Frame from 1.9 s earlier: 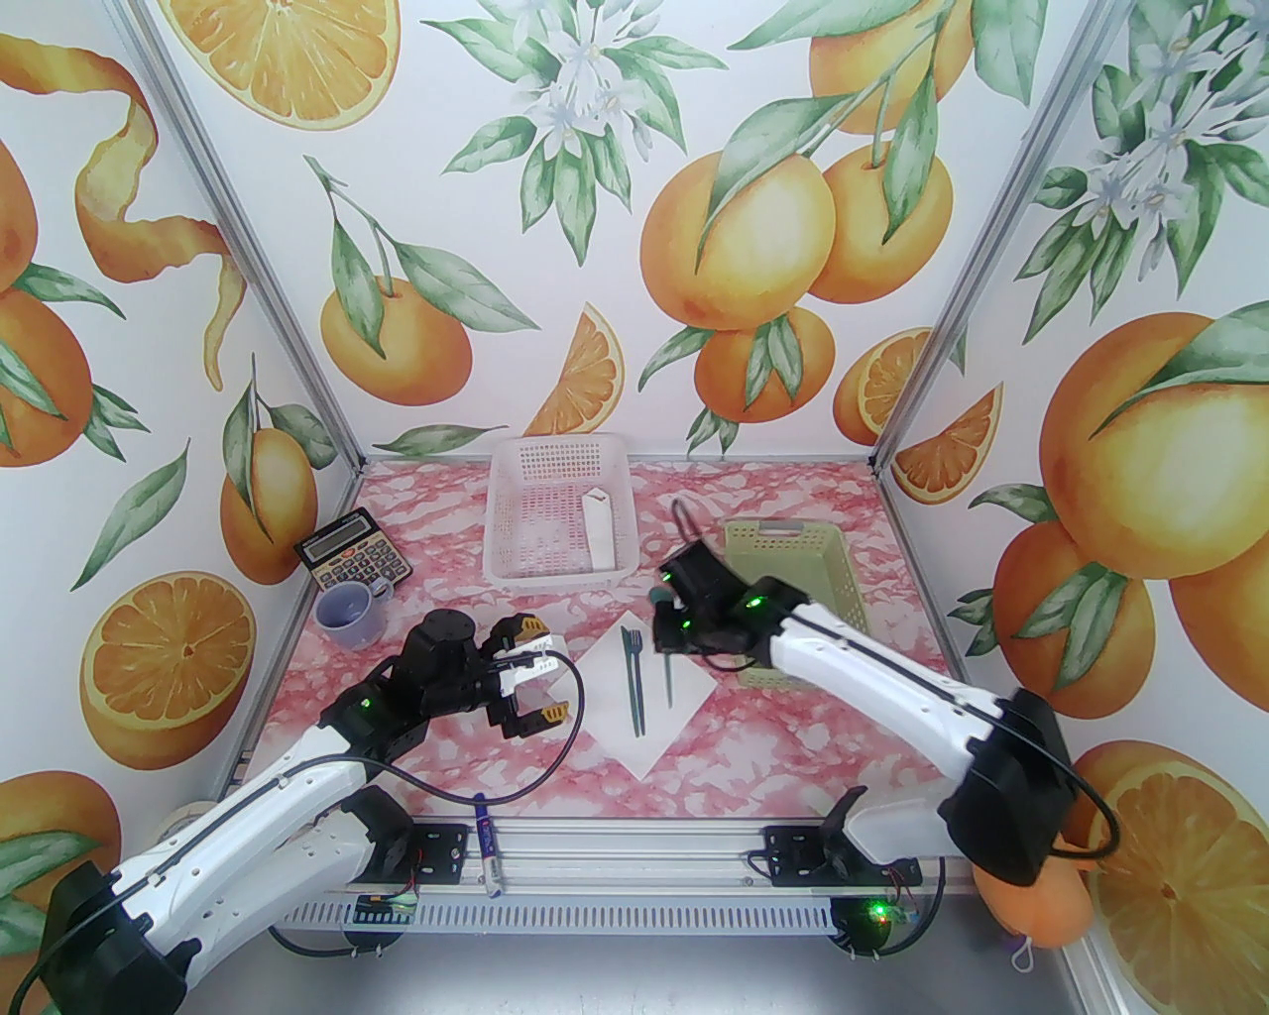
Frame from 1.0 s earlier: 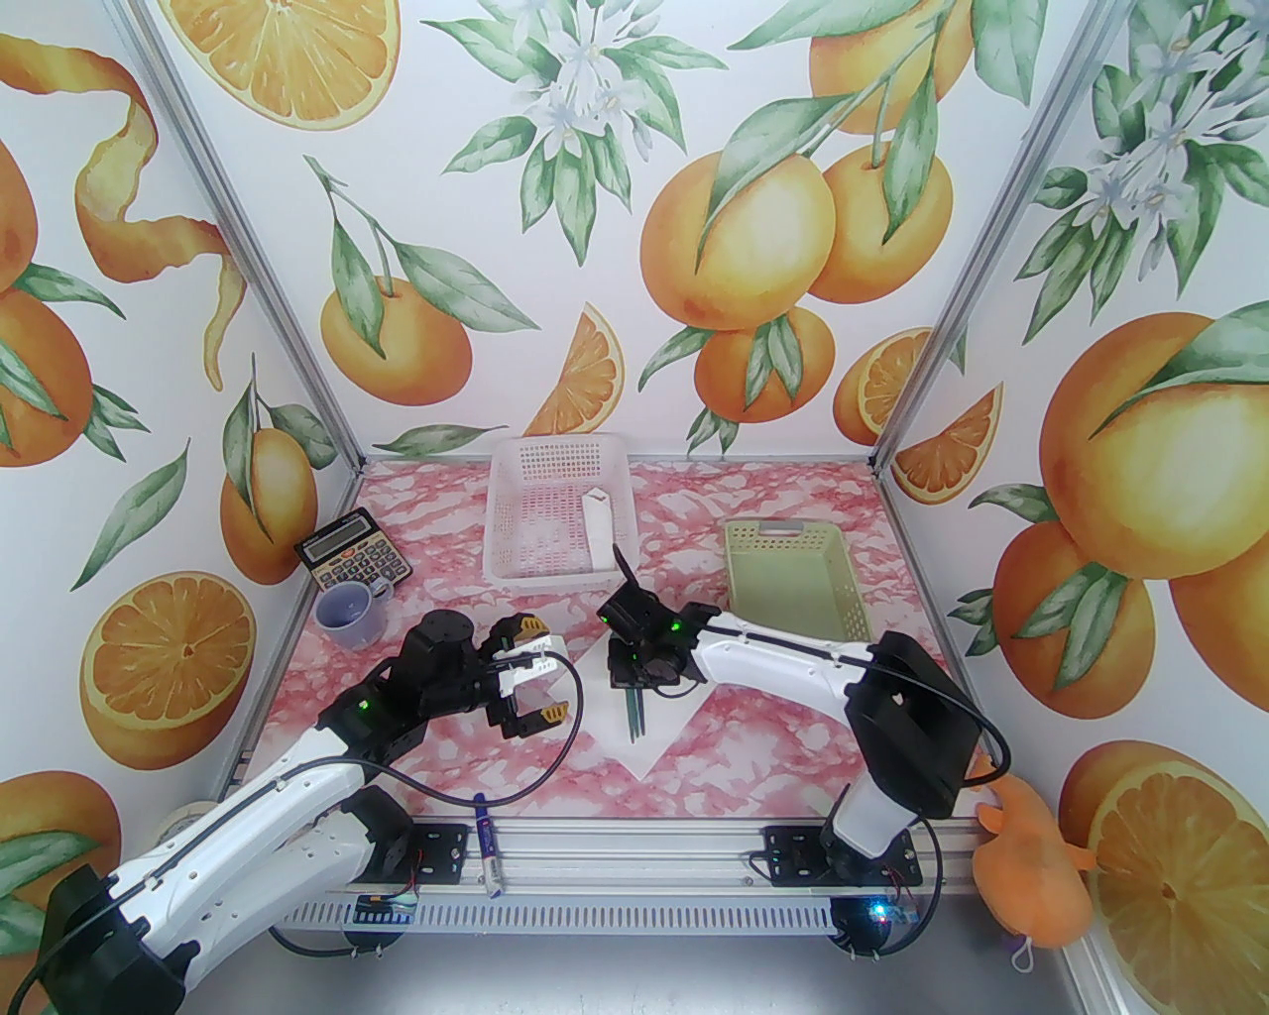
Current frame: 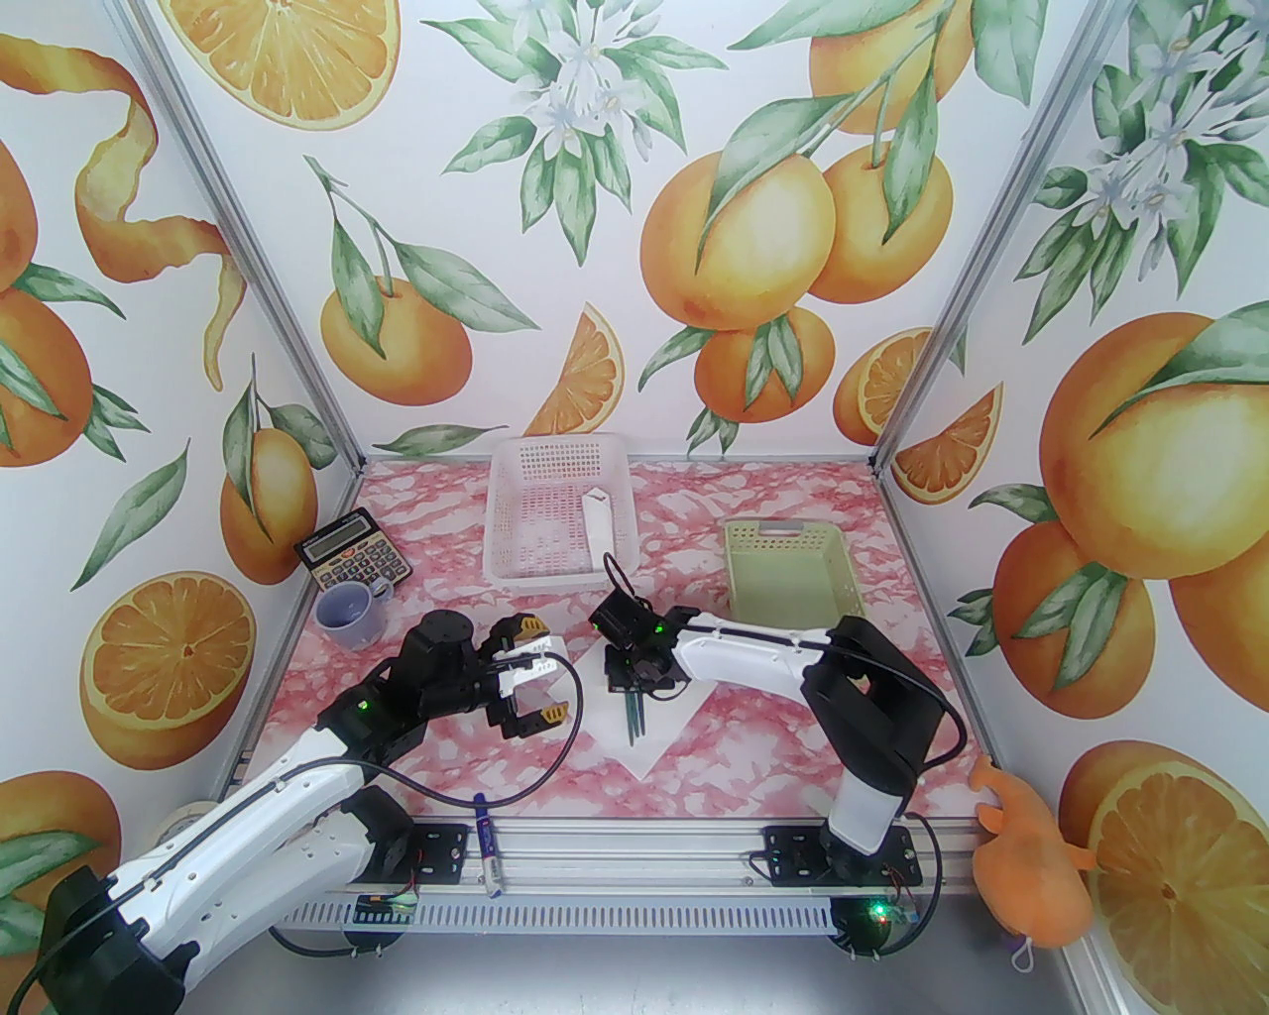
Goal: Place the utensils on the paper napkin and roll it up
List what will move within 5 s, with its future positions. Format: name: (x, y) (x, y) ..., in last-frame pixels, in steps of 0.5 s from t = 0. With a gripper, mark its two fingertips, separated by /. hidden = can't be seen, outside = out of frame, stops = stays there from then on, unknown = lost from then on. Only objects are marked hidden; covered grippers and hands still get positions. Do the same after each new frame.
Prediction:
left gripper: (545, 628)/(567, 712) (545, 628)/(567, 712) (545, 628)/(567, 712) (545, 628)/(567, 712) (545, 628)/(567, 712) (547, 630)/(568, 714) (549, 632)/(568, 718) (551, 634)/(569, 722) (585, 672)/(583, 767) (615, 694)/(603, 793) (627, 708)/(605, 809)
right gripper: (617, 690)/(631, 690) (615, 686)/(630, 686) (613, 682)/(629, 682) (611, 682)/(630, 682) (614, 671)/(633, 671) (645, 650)/(661, 652) (693, 628)/(705, 631) (741, 605)/(749, 611) (753, 609)/(761, 615) stops

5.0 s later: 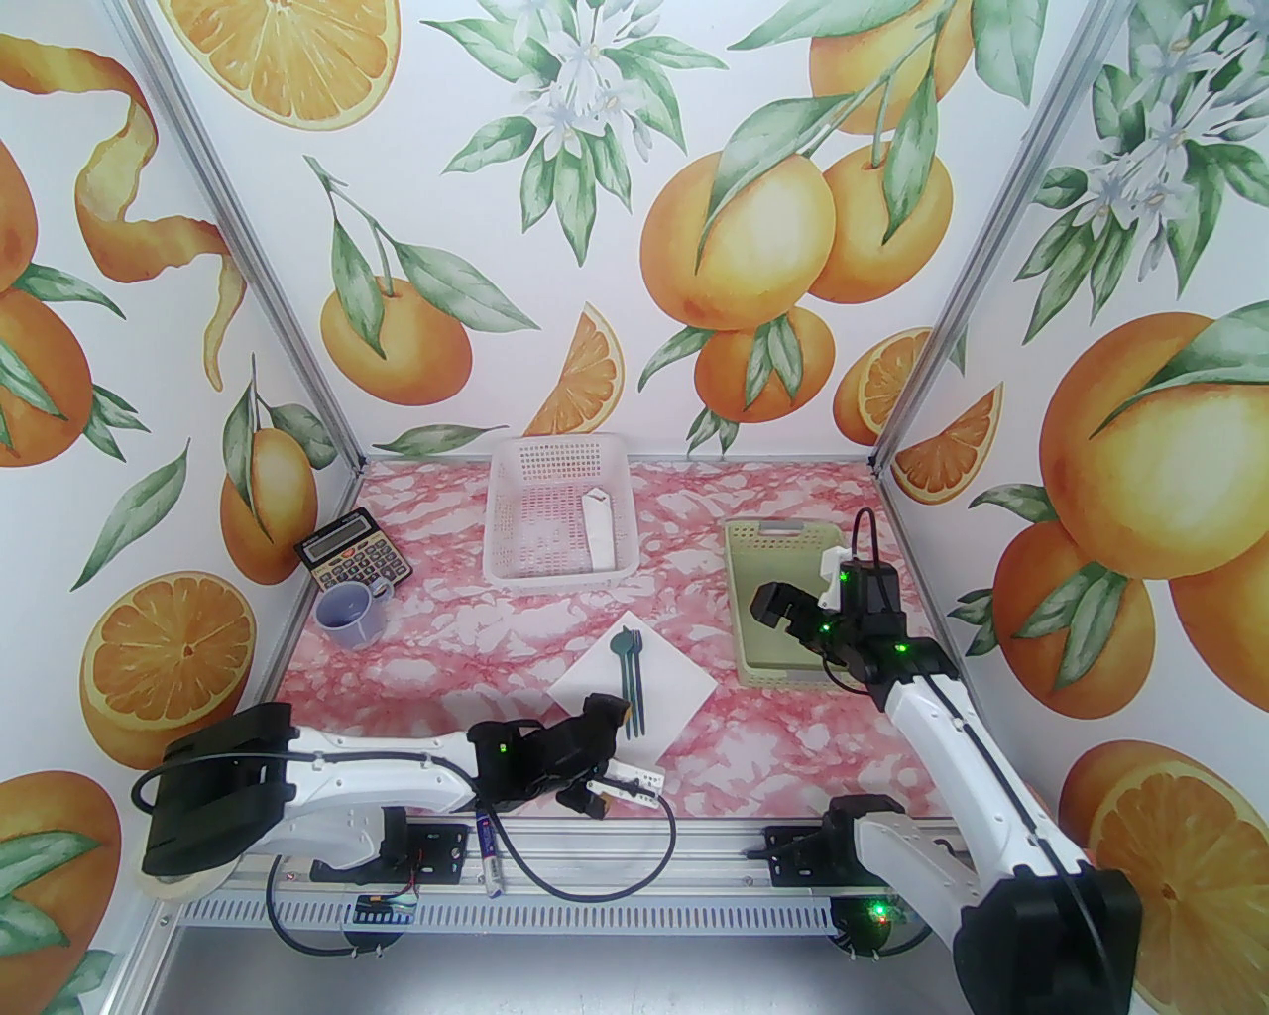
left gripper: (627, 708)/(605, 809) (635, 705)/(611, 802) (642, 702)/(617, 797) (646, 688)/(627, 783) (645, 673)/(635, 763) (640, 665)/(638, 753) (634, 657)/(641, 743) (628, 651)/(642, 736) (624, 650)/(640, 734) (622, 650)/(639, 734) (615, 643)/(638, 723)
right gripper: (752, 613)/(759, 619) (754, 615)/(761, 621) (754, 617)/(761, 622) (753, 621)/(761, 628) (747, 638)/(755, 646) (727, 665)/(733, 675) (706, 691)/(711, 704) (685, 710)/(689, 724) (668, 714)/(672, 728) (661, 715)/(665, 729) (655, 714)/(659, 728)

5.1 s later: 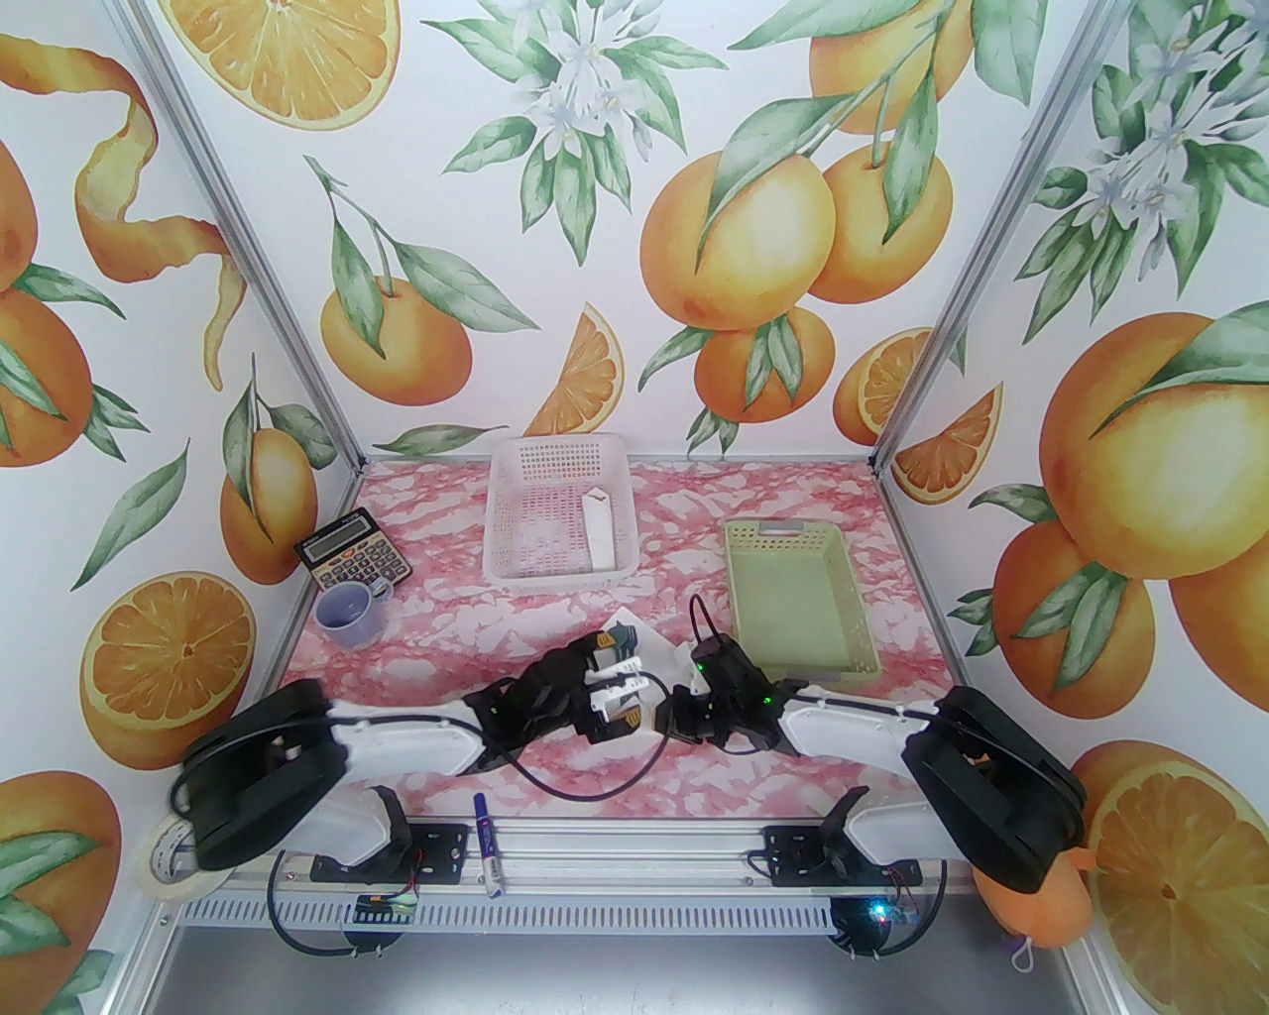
left gripper: (613, 640)/(638, 720) (591, 672)/(611, 702) (613, 710)/(621, 724) stops

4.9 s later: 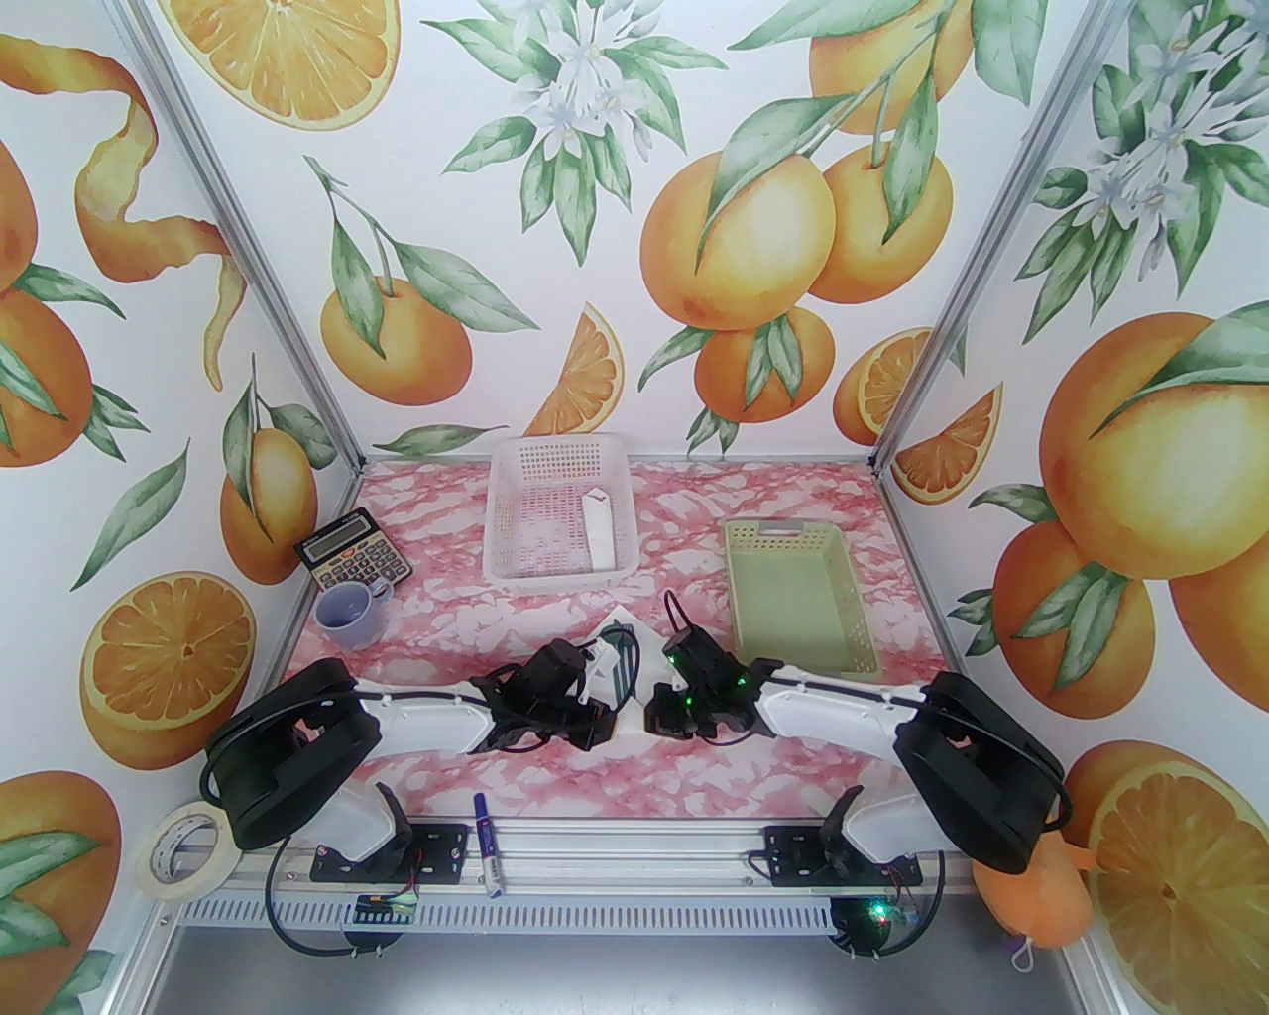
right gripper: (644, 716)/(646, 730) (642, 716)/(646, 730) (642, 716)/(646, 730) (642, 716)/(646, 730) (644, 710)/(649, 724) (655, 682)/(661, 694) (664, 665)/(669, 676) (664, 666)/(670, 678) (654, 664)/(660, 676) (637, 664)/(641, 676) (640, 669)/(642, 681)

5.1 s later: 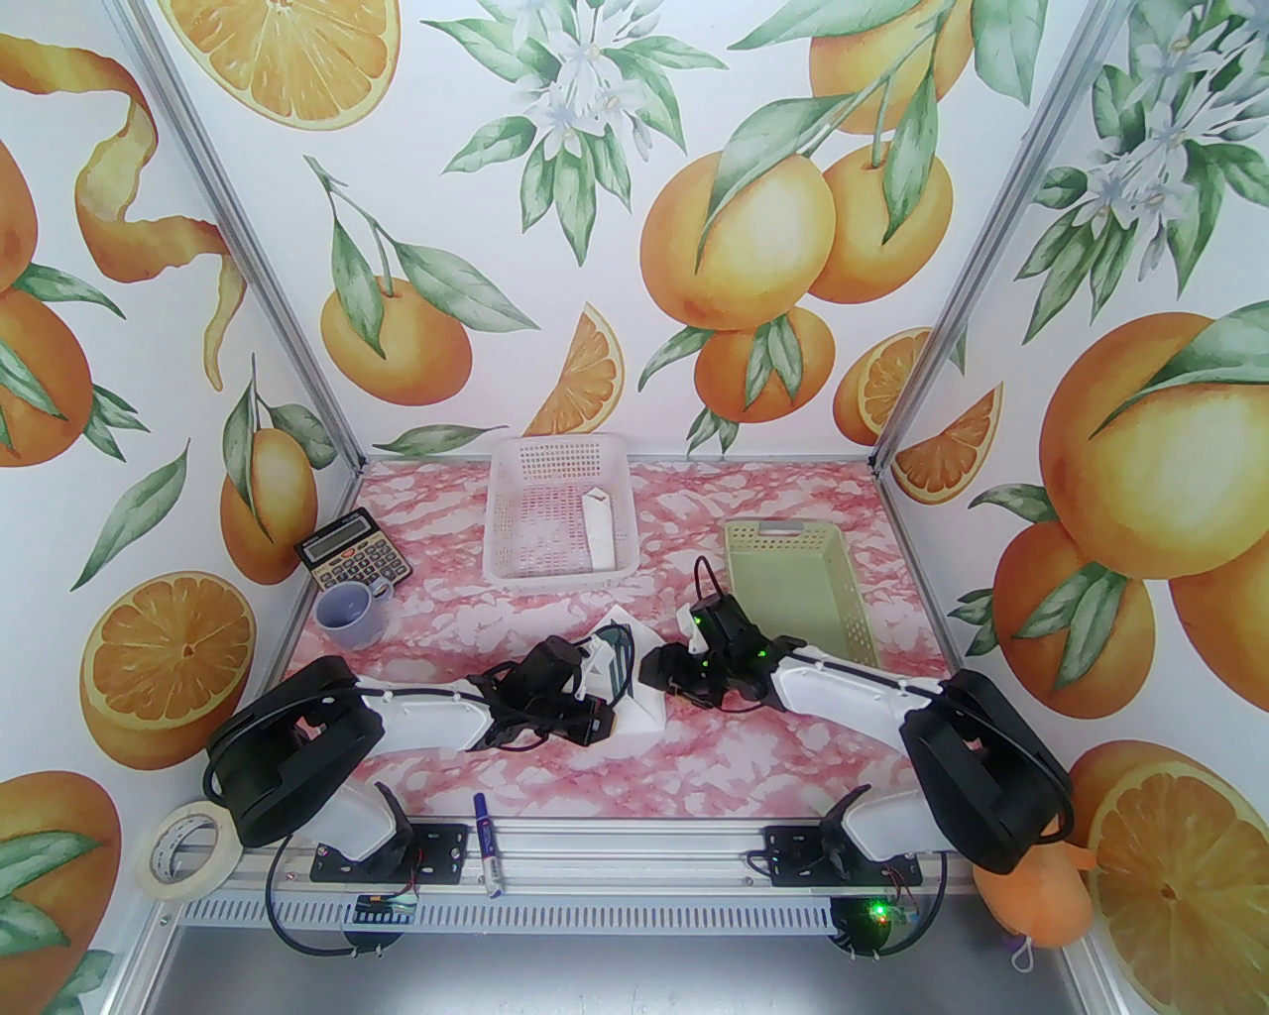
left gripper: (611, 714)/(615, 728) (611, 714)/(615, 728) (611, 714)/(615, 728) (611, 714)/(615, 728) (611, 714)/(615, 728) (611, 714)/(615, 728) (611, 714)/(615, 728) (601, 699)/(603, 713) (588, 681)/(589, 695) (582, 670)/(582, 683) (584, 669)/(584, 681)
right gripper: (640, 670)/(642, 682) (656, 653)/(660, 665) (671, 657)/(674, 670) (683, 664)/(685, 678) (669, 665)/(672, 678) (633, 667)/(635, 679) (614, 671)/(616, 683) (606, 671)/(608, 683) stops

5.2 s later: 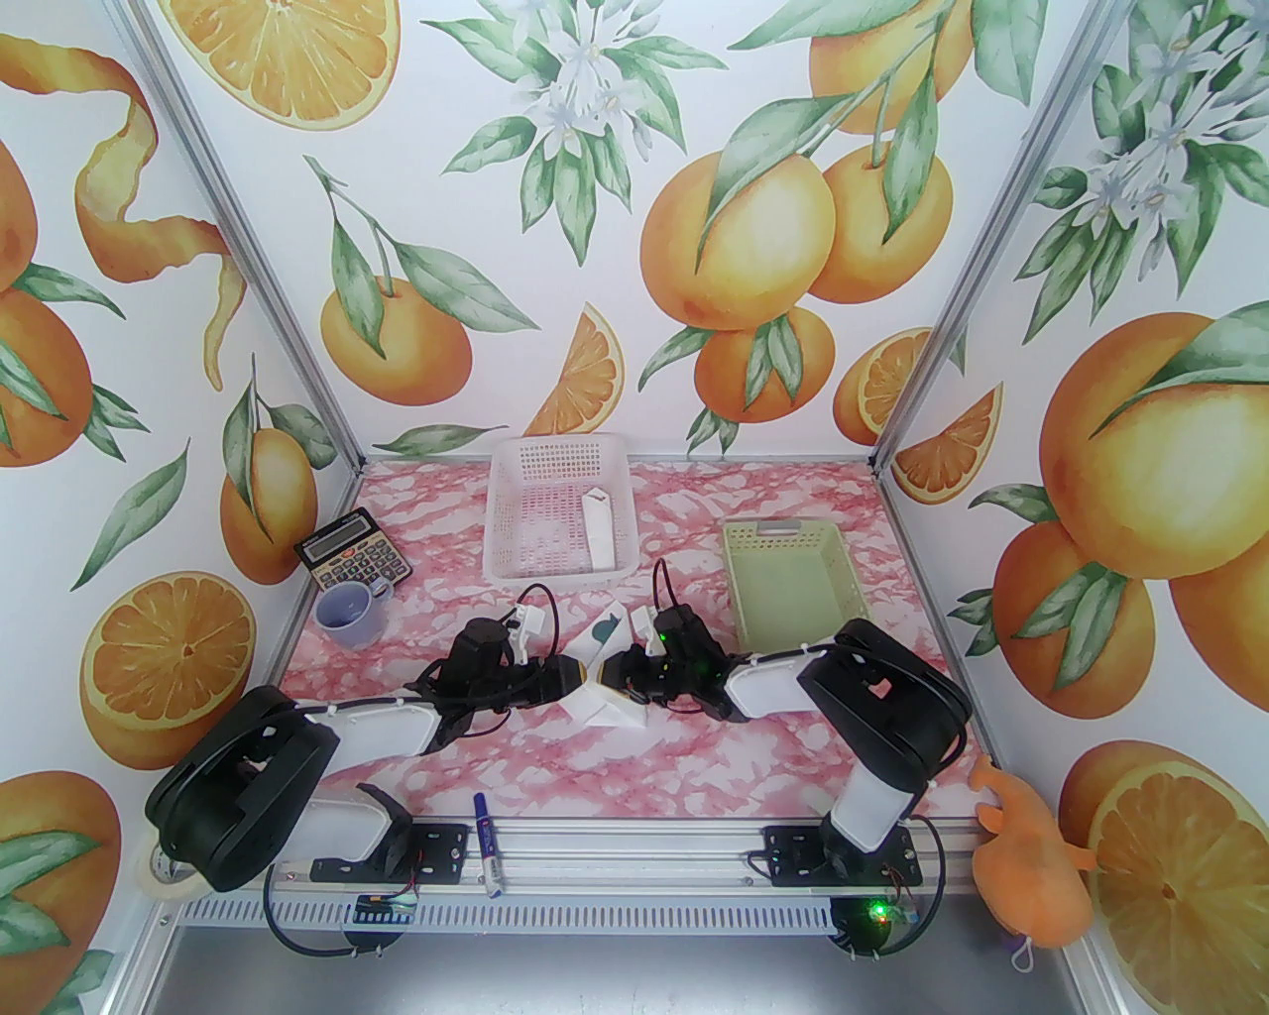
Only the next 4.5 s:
right gripper: (597, 670)/(599, 682) (597, 670)/(599, 682) (597, 670)/(599, 682) (625, 654)/(627, 666) (637, 670)/(638, 682) (627, 691)/(629, 705) (625, 696)/(627, 710) (626, 697)/(628, 711) (637, 678)/(639, 691) (636, 668)/(638, 680)

